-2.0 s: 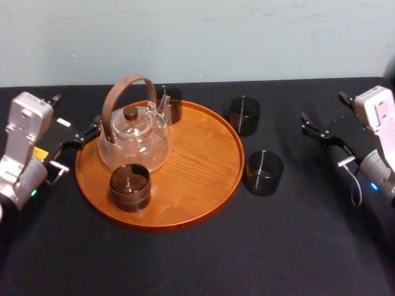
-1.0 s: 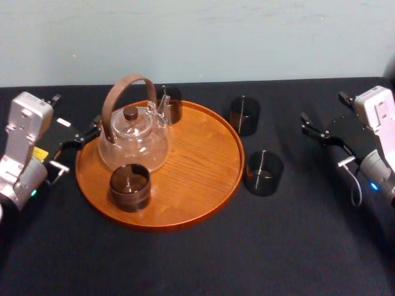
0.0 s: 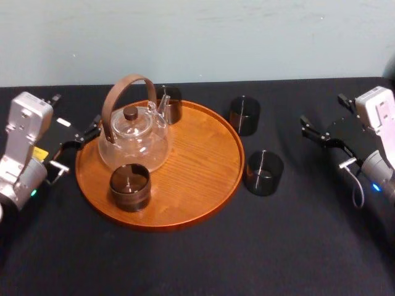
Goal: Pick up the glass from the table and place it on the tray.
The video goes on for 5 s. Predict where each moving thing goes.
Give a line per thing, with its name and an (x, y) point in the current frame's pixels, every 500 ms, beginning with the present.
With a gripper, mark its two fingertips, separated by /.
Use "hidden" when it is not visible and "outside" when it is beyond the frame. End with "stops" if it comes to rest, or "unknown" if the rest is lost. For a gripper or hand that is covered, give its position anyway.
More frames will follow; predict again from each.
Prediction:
robot's right gripper: (305, 120)/(339, 101) (302, 138)/(334, 117) (295, 167)/(322, 140) (283, 183)/(308, 155) (269, 193)/(292, 165) (262, 195)/(285, 168) (262, 190)/(285, 166) (256, 187)/(279, 164) (251, 181)/(274, 158) stops

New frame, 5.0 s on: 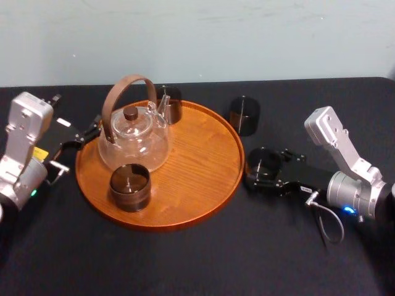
smoky glass cup: (263, 170) (263, 157) (264, 144) (257, 131) (235, 126) (216, 126) (206, 129) (204, 133) (203, 137) (202, 144) (201, 144)
robot's right gripper: (250, 179)/(271, 158) (253, 174)/(274, 154) (257, 155)/(278, 134) (244, 140)/(266, 119) (221, 134)/(242, 113) (201, 134)/(222, 113) (192, 138)/(213, 117) (191, 142)/(211, 122) (191, 145)/(211, 124) stops

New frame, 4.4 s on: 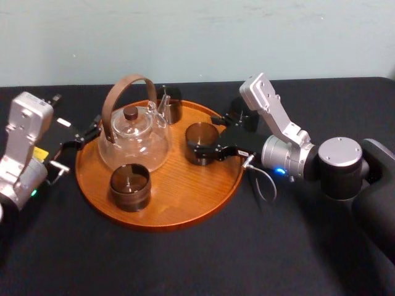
robot's right gripper: (190, 145)/(212, 123) (190, 145)/(212, 123) (195, 145)/(217, 122) (216, 147)/(238, 123) (241, 154)/(262, 130) (259, 143)/(282, 123) (253, 133)/(277, 116) (241, 131)/(264, 115) (234, 128)/(257, 112) (237, 128)/(260, 112) (246, 124)/(269, 109)

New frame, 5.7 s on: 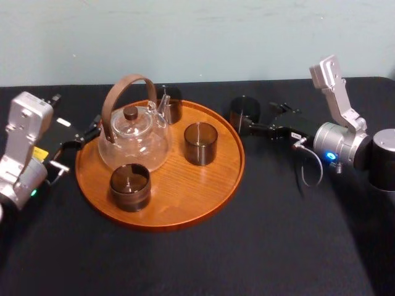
smoky glass cup: (244, 116) (244, 116) (244, 116) (244, 116) (244, 115) (244, 115) (244, 115) (247, 114) (258, 116) (264, 127) (257, 146)
robot's right gripper: (246, 124)/(270, 110) (243, 122)/(266, 110) (239, 120)/(263, 108) (234, 117)/(258, 105) (231, 116)/(255, 104) (230, 116)/(254, 103) (231, 115)/(253, 104) (232, 115)/(254, 104) (246, 115)/(267, 102) (257, 132)/(278, 115) (244, 151)/(263, 131)

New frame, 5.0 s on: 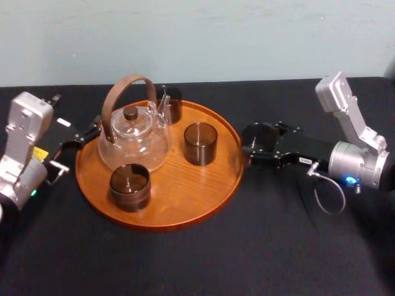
smoky glass cup: (257, 146) (235, 156) (217, 162) (206, 163) (197, 165) (194, 166) (191, 170) stops
robot's right gripper: (244, 151)/(263, 131) (220, 163)/(237, 140) (202, 171)/(218, 146) (192, 171)/(208, 146) (184, 173)/(199, 149) (181, 174)/(195, 151) (177, 178)/(192, 154) stops

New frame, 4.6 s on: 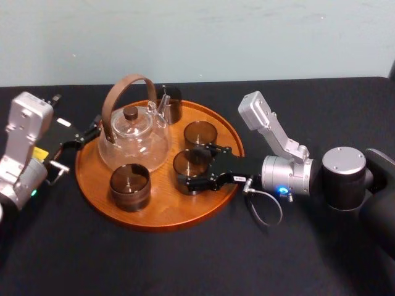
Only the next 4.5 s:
robot's right gripper: (178, 180)/(195, 155) (181, 180)/(198, 155) (206, 184)/(223, 160) (231, 176)/(249, 153) (254, 137)/(275, 120) (271, 101)/(299, 90) (278, 104)/(308, 94) (279, 107)/(309, 97) (279, 107)/(309, 97) unknown

